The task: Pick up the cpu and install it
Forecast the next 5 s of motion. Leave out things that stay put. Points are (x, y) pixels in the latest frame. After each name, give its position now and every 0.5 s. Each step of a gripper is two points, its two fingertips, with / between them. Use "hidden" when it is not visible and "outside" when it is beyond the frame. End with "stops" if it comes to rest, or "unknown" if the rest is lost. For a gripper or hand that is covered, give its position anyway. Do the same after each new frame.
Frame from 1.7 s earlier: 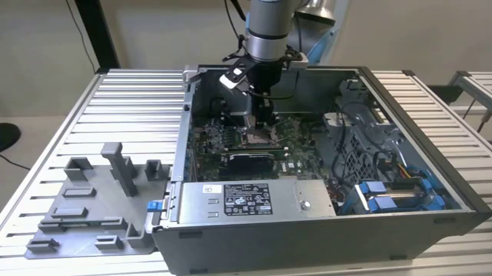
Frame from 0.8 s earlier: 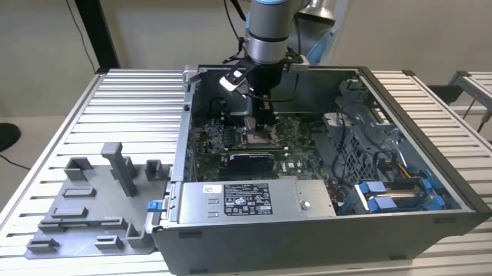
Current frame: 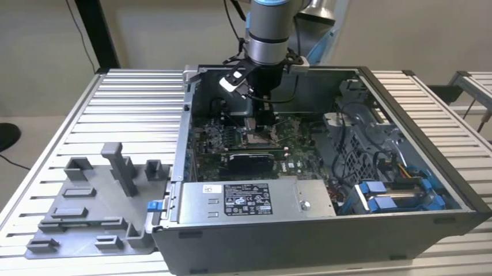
square silver CPU: (256, 123) (256, 124) (256, 125) (257, 127) (257, 129) (258, 130) (258, 131) stops
gripper: (256, 126)/(256, 126) (256, 127)/(256, 127) (256, 128)/(256, 128) (257, 130)/(257, 130) (257, 131)/(257, 131) (258, 132)/(258, 132) stops

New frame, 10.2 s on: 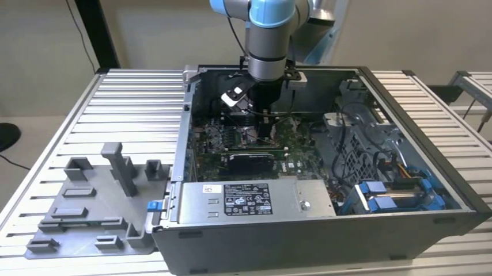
gripper: (257, 137)/(257, 137) (257, 137)/(257, 137) (257, 137)/(257, 137) (257, 137)/(257, 137) (260, 145)/(256, 123) (261, 141)/(256, 119) (261, 135)/(257, 113) (263, 129)/(258, 107) (263, 123)/(258, 101) (260, 116)/(260, 116) (260, 116)/(260, 116)

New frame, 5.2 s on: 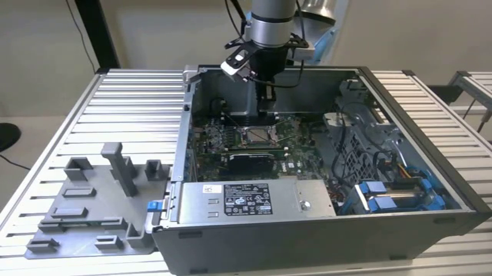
gripper: (260, 116)/(260, 116) (260, 116)/(260, 116) (260, 116)/(260, 116) (260, 116)/(260, 116) (264, 116)/(264, 116) (271, 116)/(271, 116) (279, 116)/(279, 116) (287, 116)/(287, 116) (296, 117)/(296, 117) (305, 119)/(305, 119) (307, 120)/(307, 120)

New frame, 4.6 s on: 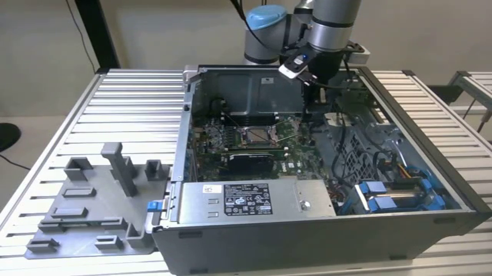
gripper: (306, 120)/(306, 120) (307, 120)/(307, 120) (308, 122)/(308, 122) (308, 124)/(308, 124) (308, 127)/(308, 127) (307, 129)/(307, 129) (305, 131)/(305, 131) (303, 132)/(303, 132) (302, 133)/(302, 133) stops

